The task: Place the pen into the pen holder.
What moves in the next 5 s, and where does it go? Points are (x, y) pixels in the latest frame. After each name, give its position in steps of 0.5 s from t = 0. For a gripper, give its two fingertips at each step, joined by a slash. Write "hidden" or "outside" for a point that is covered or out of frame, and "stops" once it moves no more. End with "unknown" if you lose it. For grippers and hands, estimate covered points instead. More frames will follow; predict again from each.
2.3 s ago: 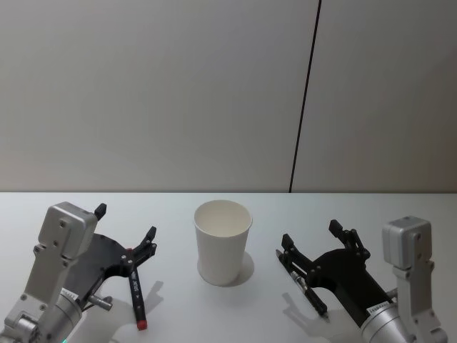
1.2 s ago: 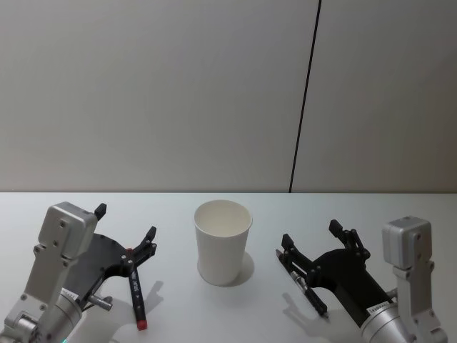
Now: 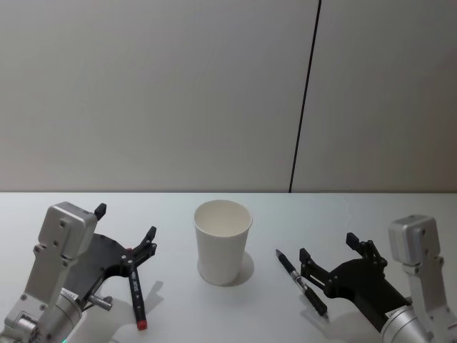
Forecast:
black and silver ballpoint pen: (303, 284) (303, 284) (303, 284) (303, 284) (303, 284) (303, 284) (303, 284) (303, 284) (303, 283) (303, 283) (303, 272)
robot's right gripper: (304, 249)/(349, 233) (301, 263)/(345, 246) (299, 269)/(343, 256) (291, 268)/(336, 257) (285, 269)/(328, 259) (280, 274)/(323, 264) (279, 277)/(323, 266) (281, 277)/(320, 267) (291, 274)/(310, 270) (298, 273)/(305, 272) (298, 267)/(305, 265)

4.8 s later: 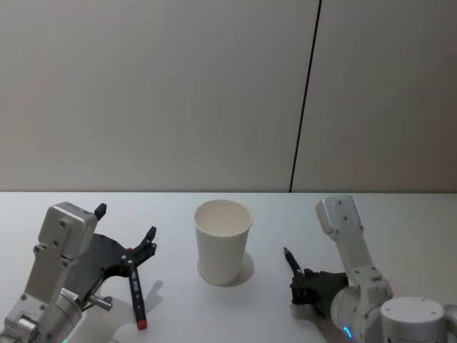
black and silver ballpoint pen: (303, 282) (303, 257) (306, 220) (309, 176) (303, 136) (280, 124) (254, 138) (235, 157) (224, 171) (222, 181) (220, 198)
robot's right gripper: (298, 273)/(305, 271) (298, 249)/(305, 248) (302, 211)/(309, 211) (308, 166)/(315, 165) (305, 122)/(312, 122) (281, 113)/(287, 113) (255, 130)/(261, 128) (234, 149)/(240, 147) (224, 163)/(230, 161) (220, 170)/(226, 168) (217, 174)/(226, 170)

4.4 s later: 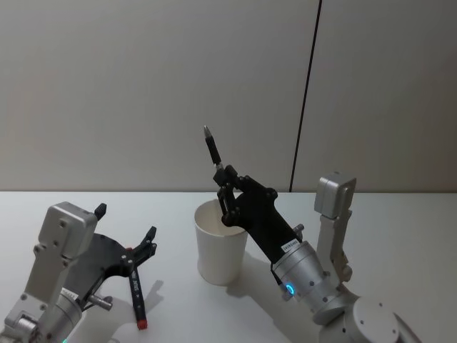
black and silver ballpoint pen: (222, 178) (221, 195) (219, 211) (218, 228) stops
robot's left gripper: (102, 204)/(150, 227) (102, 204)/(150, 227) (102, 204)/(150, 227) (102, 204)/(150, 227) (102, 204)/(150, 227) (102, 204)/(150, 227) (102, 204)/(150, 227) (102, 204)/(150, 227) (102, 204)/(150, 227) (106, 212)/(153, 234) (106, 230)/(153, 252)
robot's right gripper: (221, 168)/(227, 166) (219, 173)/(225, 171) (208, 176)/(232, 168) (203, 177)/(243, 164) (233, 157)/(272, 151) (247, 161)/(287, 157) (265, 199)/(308, 189) (284, 231)/(330, 217) (287, 235)/(333, 221) stops

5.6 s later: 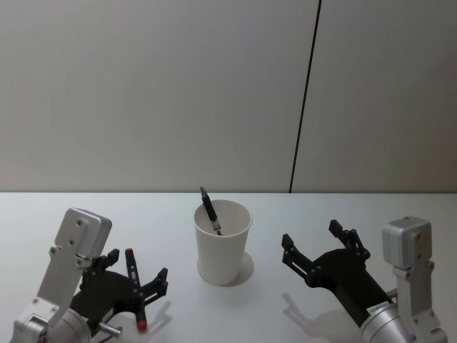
black marker with red ends: (136, 289) (136, 289) (136, 289) (136, 289) (136, 289) (136, 289) (136, 289) (137, 288) (141, 287) (144, 285) (140, 273)
robot's left gripper: (115, 250)/(161, 270) (118, 267)/(163, 284) (114, 277)/(160, 291) (113, 281)/(159, 294) (115, 282)/(158, 294) (119, 283)/(155, 293) (121, 283)/(153, 293) (125, 284)/(152, 293) (129, 285)/(149, 292) (133, 288)/(142, 291) (130, 278)/(139, 281)

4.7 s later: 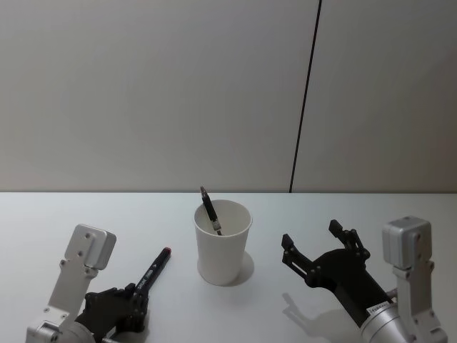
black marker with red ends: (144, 284) (138, 266) (134, 231) (138, 198) (161, 176) (197, 178) (234, 194) (271, 210) (274, 211) stops
robot's left gripper: (132, 287)/(142, 290) (128, 269)/(137, 271) (121, 238)/(131, 241) (122, 204)/(132, 207) (145, 181)/(155, 184) (187, 183)/(196, 188) (235, 205)/(242, 211) (256, 214)/(262, 221) (260, 214)/(266, 221) stops
robot's right gripper: (287, 235)/(333, 221) (287, 235)/(333, 221) (287, 235)/(333, 221) (287, 235)/(333, 221) (287, 235)/(333, 221) (287, 235)/(333, 221) (287, 235)/(333, 221) (287, 235)/(333, 221) (287, 234)/(333, 218) (301, 236)/(342, 218) (321, 230)/(353, 219)

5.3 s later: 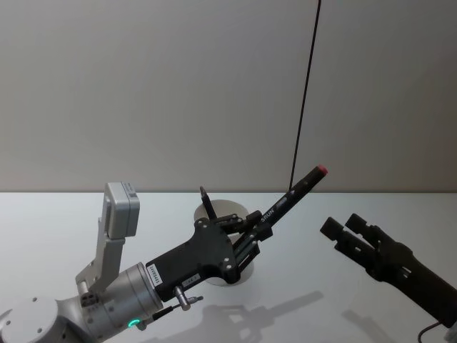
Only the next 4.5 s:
robot's right gripper: (328, 222)/(353, 216) (323, 205)/(346, 207) (302, 199)/(330, 203) (286, 194)/(314, 202) (275, 187)/(302, 201) (271, 181)/(295, 197) (279, 180)/(302, 198) (281, 176)/(302, 194) (283, 175)/(301, 190) (288, 180)/(296, 187)

